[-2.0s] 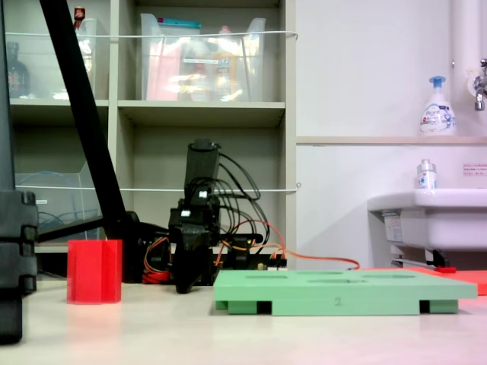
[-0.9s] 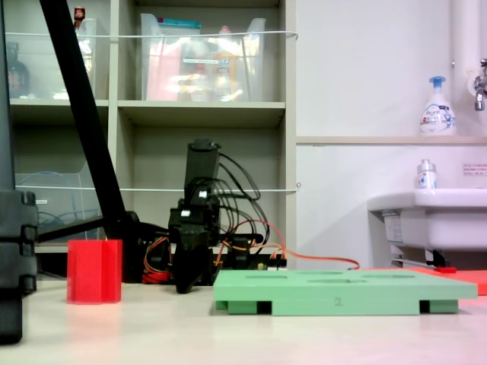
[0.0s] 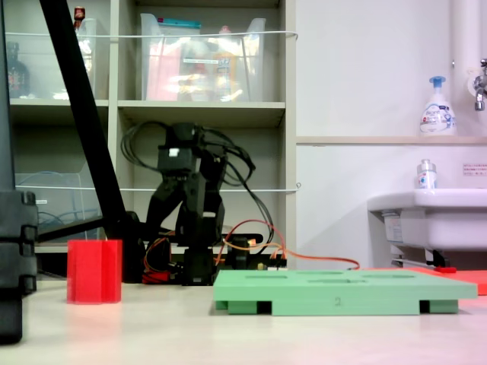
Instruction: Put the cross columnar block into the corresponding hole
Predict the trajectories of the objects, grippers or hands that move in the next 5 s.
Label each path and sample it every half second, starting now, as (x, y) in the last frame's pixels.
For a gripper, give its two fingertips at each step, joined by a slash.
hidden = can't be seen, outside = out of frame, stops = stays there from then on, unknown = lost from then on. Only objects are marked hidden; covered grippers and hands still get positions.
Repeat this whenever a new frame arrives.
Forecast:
red cross-shaped block: (94, 271) (94, 271) (94, 271) (94, 271) (110, 262) (148, 238) (186, 214) (253, 211) (298, 228) (320, 235) (326, 239)
black robot gripper: (149, 238)/(187, 246) (107, 177)/(174, 218) (66, 212)/(152, 251) (44, 243)/(135, 278) (69, 240)/(147, 272) (112, 222)/(184, 241) (156, 203)/(221, 211) (227, 200)/(285, 204) (269, 218)/(330, 217) (288, 228)/(352, 224) (294, 232)/(358, 227)

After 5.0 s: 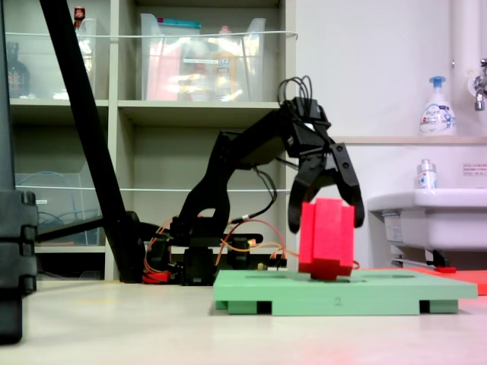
red cross-shaped block: (326, 239) (331, 240) (331, 240) (338, 246) (339, 249) (339, 249) (337, 247) (335, 244) (333, 241) (329, 243) (326, 245)
black robot gripper: (294, 232)/(358, 227) (298, 233)/(362, 227) (298, 233)/(362, 227) (304, 242)/(370, 233) (305, 248)/(371, 243) (304, 248)/(370, 240) (302, 243)/(368, 236) (301, 238)/(366, 232) (299, 233)/(364, 227) (296, 232)/(361, 227) (293, 230)/(357, 226)

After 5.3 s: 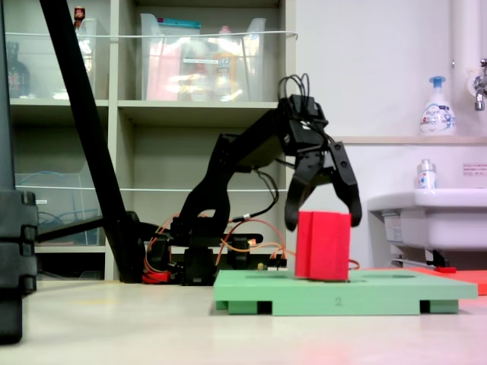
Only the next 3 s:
red cross-shaped block: (323, 246) (326, 243) (333, 245) (336, 262) (336, 274) stops
black robot gripper: (291, 230)/(355, 226) (293, 228)/(358, 224) (299, 232)/(365, 226) (303, 248)/(369, 243) (276, 195)/(352, 200) outside (180, 264)/(195, 262)

